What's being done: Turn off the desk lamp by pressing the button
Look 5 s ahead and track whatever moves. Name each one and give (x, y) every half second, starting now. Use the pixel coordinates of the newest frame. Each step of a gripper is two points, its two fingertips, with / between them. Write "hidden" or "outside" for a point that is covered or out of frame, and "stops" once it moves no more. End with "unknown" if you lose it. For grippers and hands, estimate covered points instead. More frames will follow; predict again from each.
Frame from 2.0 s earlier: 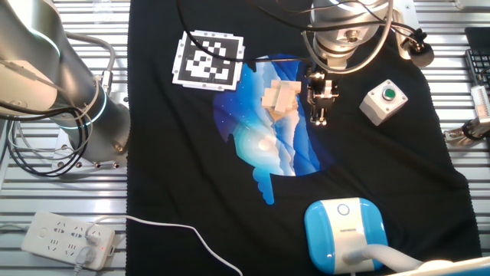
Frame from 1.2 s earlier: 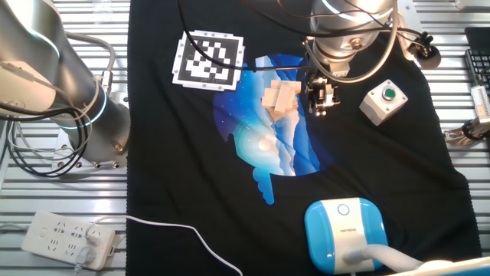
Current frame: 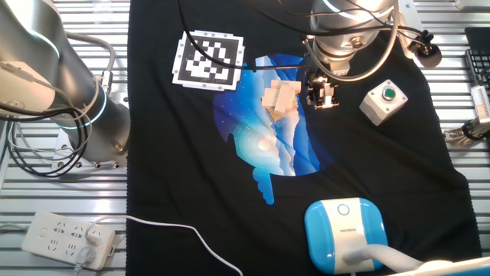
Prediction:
gripper: (312, 101)/(312, 101) (311, 101)/(311, 101) (312, 101)/(312, 101) (311, 101)/(311, 101) (308, 101)/(308, 101) (308, 107)/(308, 107) (306, 113)/(306, 113) stops

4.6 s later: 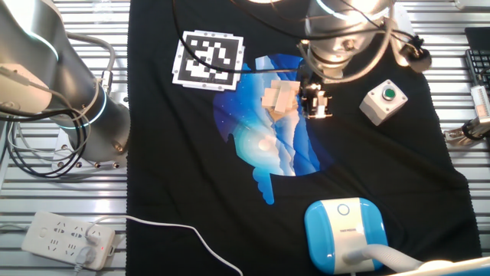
gripper: (307, 114)/(307, 114) (306, 114)/(306, 114) (303, 123)/(303, 123) (313, 148)/(313, 148) (320, 161)/(320, 161) (326, 170)/(326, 170) (333, 175)/(333, 175) (332, 187)/(332, 187) (332, 193)/(332, 193) (335, 194)/(335, 194) (335, 198)/(335, 198)

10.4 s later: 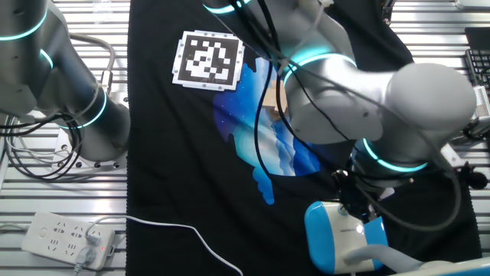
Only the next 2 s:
gripper: (345, 208)/(345, 208) (348, 206)/(348, 206) (348, 198)/(348, 198) (345, 174)/(345, 174) (336, 170)/(336, 170)

